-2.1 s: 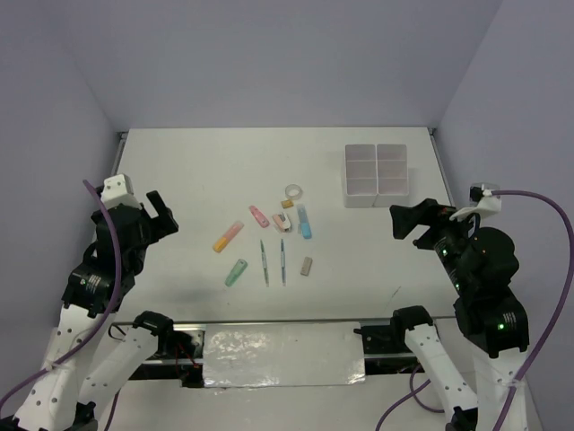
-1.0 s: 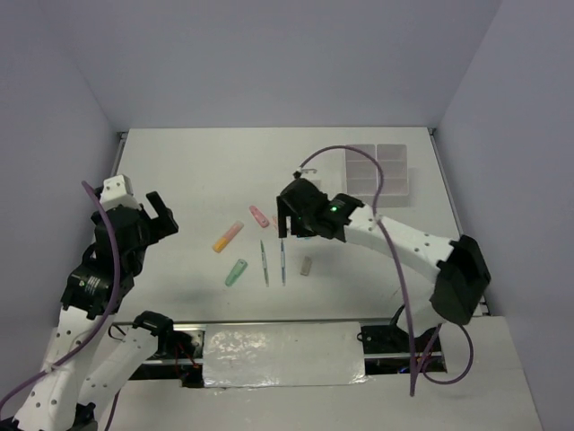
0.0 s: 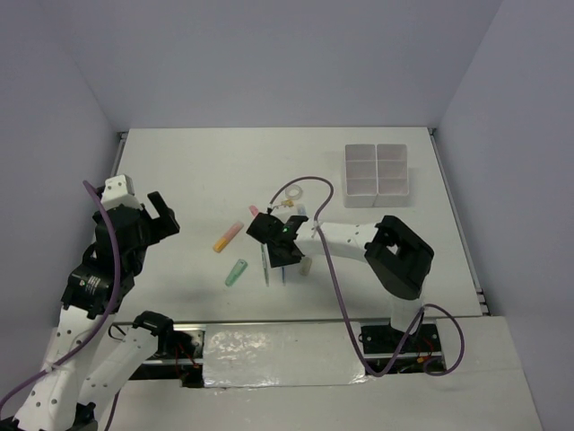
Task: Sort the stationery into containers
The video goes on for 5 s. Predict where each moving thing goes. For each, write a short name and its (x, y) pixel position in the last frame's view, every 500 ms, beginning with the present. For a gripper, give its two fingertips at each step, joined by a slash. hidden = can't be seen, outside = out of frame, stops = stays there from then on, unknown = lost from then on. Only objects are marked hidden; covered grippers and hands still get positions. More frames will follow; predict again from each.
blue pen: (283, 262) (283, 262) (284, 262) (337, 208) (351, 220) (351, 224) (350, 224) (349, 224) (348, 224) (346, 224) (329, 230)
robot's left gripper: (137, 221)/(171, 210) (136, 221)/(170, 210) (144, 222)/(177, 210) (216, 226)/(241, 215) (254, 233)/(271, 227) (263, 232)/(276, 228) (266, 232)/(280, 228) (266, 232)/(280, 228) (270, 230)/(280, 227) (275, 229)/(278, 228) (272, 224)/(275, 223)
robot's right gripper: (279, 263)/(288, 261) (281, 264)/(286, 263) (284, 261)/(286, 261) (336, 209)/(338, 209) (349, 225)/(351, 225) (350, 227)/(352, 228) (350, 227)/(352, 227) (349, 228)/(351, 228) (347, 229)/(349, 229) (345, 228)/(347, 228) (332, 236)/(333, 235)

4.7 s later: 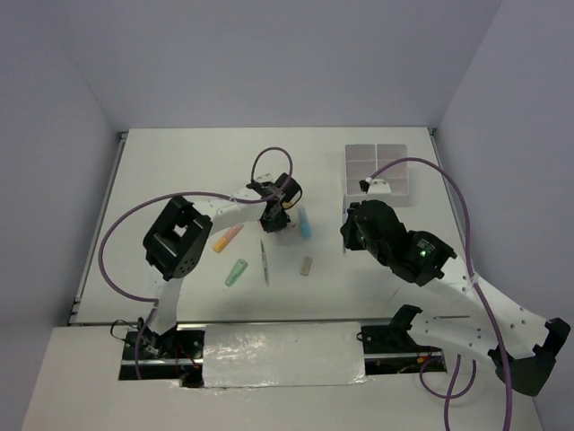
blue pen: (344, 224) (317, 235) (286, 247) (281, 242) (282, 236) (283, 234) (281, 234) (280, 233) (281, 233) stops
robot's left gripper: (275, 230)/(277, 229) (274, 208)/(277, 207) (269, 196)/(271, 196) (273, 196)/(274, 197) (274, 198)/(275, 199) (275, 199)/(277, 199) (273, 196)/(274, 197) (273, 196)/(274, 197) (274, 196)/(275, 196) (274, 197)/(276, 197) (277, 201)/(278, 201)
robot's right gripper: (343, 228)/(345, 228) (322, 240)/(323, 240) (285, 248)/(285, 248) (280, 249)/(281, 248) (281, 241)/(282, 240) (281, 239)/(282, 238) (280, 240)/(281, 239) (279, 239)/(280, 238) (280, 237)/(281, 236) stops

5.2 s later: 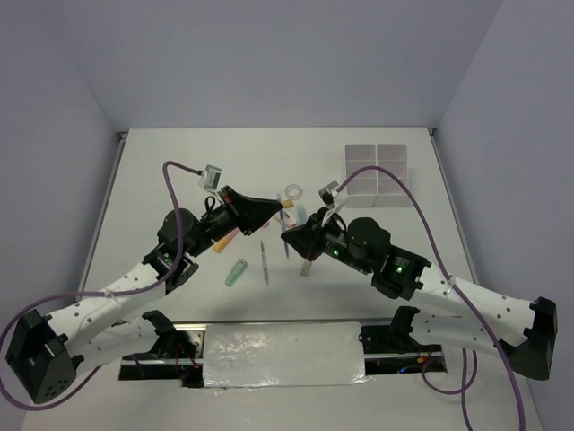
blue pen: (284, 228) (286, 224) (283, 223) (284, 224) (286, 226) (287, 227) (284, 230) (284, 227) (287, 221) (283, 214) (280, 207)
clear bluish pen cap: (280, 202) (282, 199) (278, 198) (280, 200) (282, 202) (284, 204) (280, 205) (280, 203) (280, 199) (274, 192) (277, 187)
robot's left gripper: (279, 203)/(280, 204) (283, 205)/(287, 209) (284, 204)/(286, 206) (287, 209)/(288, 211) (288, 212)/(289, 219) (274, 195)/(285, 213) (274, 186)/(282, 194) (282, 195)/(283, 197) (283, 191)/(284, 193) (277, 187)/(279, 188) (270, 184)/(272, 186)
robot's right gripper: (282, 233)/(284, 232) (284, 229)/(286, 228) (281, 229)/(282, 228) (276, 229)/(281, 225) (274, 231)/(274, 230) (277, 229)/(278, 228) (275, 232)/(276, 231) (275, 229)/(276, 228) (278, 221)/(280, 220) (276, 213)/(277, 212) (267, 213)/(268, 212)

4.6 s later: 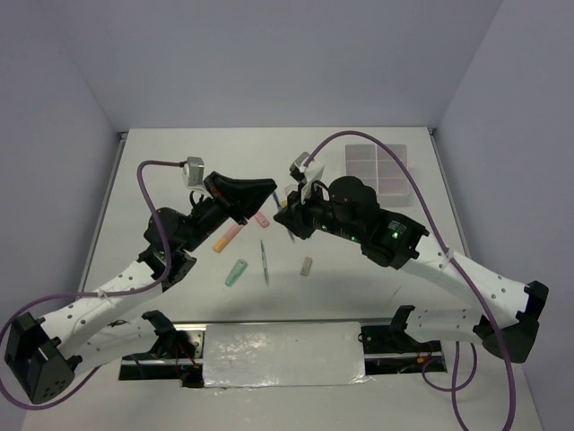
blue pen: (283, 213) (280, 206) (277, 199) hidden hidden hidden hidden hidden hidden hidden hidden
robot's left gripper: (277, 186)/(278, 187) (272, 184)/(273, 186) (271, 187)/(281, 197) (181, 181)/(213, 169) (170, 237)/(206, 238) (169, 231)/(205, 232) (172, 231)/(207, 233) (199, 234)/(232, 233) (248, 256)/(269, 253) (255, 265)/(273, 262) (259, 265)/(268, 263)
robot's right gripper: (275, 212)/(277, 211) (264, 213)/(266, 211) (261, 214)/(262, 213) (313, 172)/(315, 172) (360, 134)/(361, 134) (358, 134)/(360, 134) (351, 137)/(367, 137) (350, 119)/(367, 120) (329, 192)/(345, 192) (329, 210)/(344, 208) (325, 213)/(340, 211)

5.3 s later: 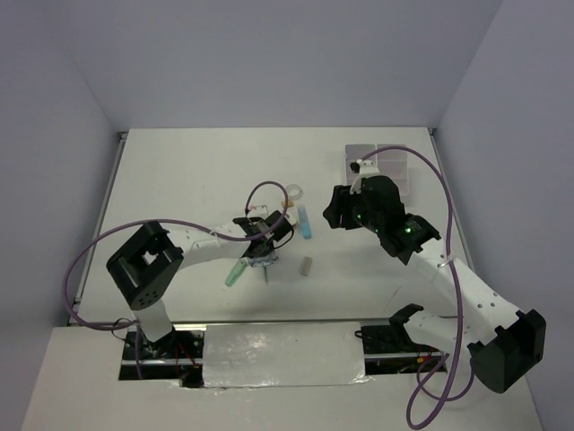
green pen: (265, 262) (255, 239) (217, 220) (206, 226) (207, 232) (209, 233) (209, 233) (210, 233) (225, 236) (260, 244) (279, 247)
robot's left gripper: (263, 263)/(265, 263) (256, 249)/(257, 248) (214, 218)/(216, 218) (206, 233)/(208, 233) (208, 235)/(210, 235) (210, 235)/(212, 236) (210, 235)/(212, 236) (210, 235)/(212, 236) (217, 236)/(219, 237) (267, 248)/(268, 249) (279, 251)/(279, 252)
robot's right gripper: (324, 213)/(339, 211) (315, 216)/(328, 213) (301, 221)/(315, 218) (293, 213)/(302, 213) (296, 231)/(303, 230) (295, 229)/(302, 228) (298, 227)/(304, 226) (300, 226)/(302, 226) (303, 225)/(305, 225) (310, 183)/(311, 183) (289, 193)/(290, 193)

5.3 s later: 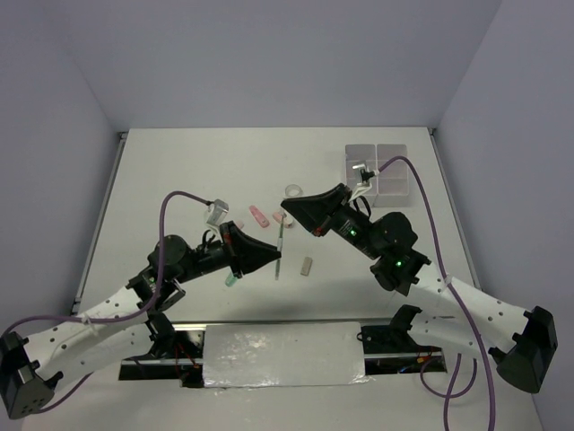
robot's left gripper: (279, 251)/(280, 252) (279, 251)/(280, 252) (277, 251)/(278, 252) (276, 249)/(277, 250) (275, 248)/(275, 249) (274, 246)/(274, 247) (275, 245)/(276, 246) (275, 244)/(275, 245) (278, 236)/(283, 244) (281, 242)/(282, 243) (280, 254)/(281, 255)
robot's right gripper: (283, 200)/(283, 200) (282, 201)/(283, 201) (282, 202)/(282, 201) (279, 204)/(279, 204) (278, 208)/(278, 207) (276, 211)/(276, 211) (271, 219)/(274, 215) (268, 225)/(271, 219) (267, 225)/(267, 225) (267, 234)/(276, 217) (268, 218)/(275, 205)

